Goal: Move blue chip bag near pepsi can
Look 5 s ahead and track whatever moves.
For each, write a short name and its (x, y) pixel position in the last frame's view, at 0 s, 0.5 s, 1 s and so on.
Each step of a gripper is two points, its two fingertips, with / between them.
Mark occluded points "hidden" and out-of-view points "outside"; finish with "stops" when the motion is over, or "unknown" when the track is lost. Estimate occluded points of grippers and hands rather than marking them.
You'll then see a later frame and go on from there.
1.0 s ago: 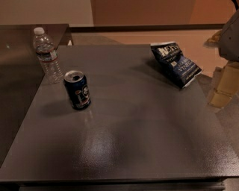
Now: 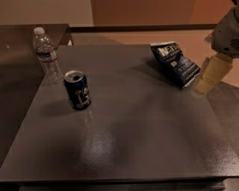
blue chip bag: (176, 65) (176, 65) (176, 65) (176, 65) (176, 65) (176, 65) (177, 64) (176, 62) (172, 59) (157, 59) (135, 65)
robot gripper with tan fingers: (196, 94)/(206, 40) (185, 87)/(202, 41) (175, 79)/(198, 43) (172, 78)/(194, 45) (170, 77)/(191, 47) (168, 76)/(189, 49) (169, 75)/(185, 55) (170, 73)/(180, 61) (169, 69)/(174, 63) (156, 71)/(160, 65) (136, 76)/(140, 70)

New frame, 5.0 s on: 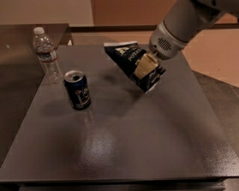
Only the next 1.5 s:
blue chip bag: (135, 65) (120, 74) (112, 79) (112, 81)
robot gripper with tan fingers: (136, 76)/(140, 70) (120, 85)/(124, 79) (111, 89)/(116, 83) (110, 91)/(120, 76)

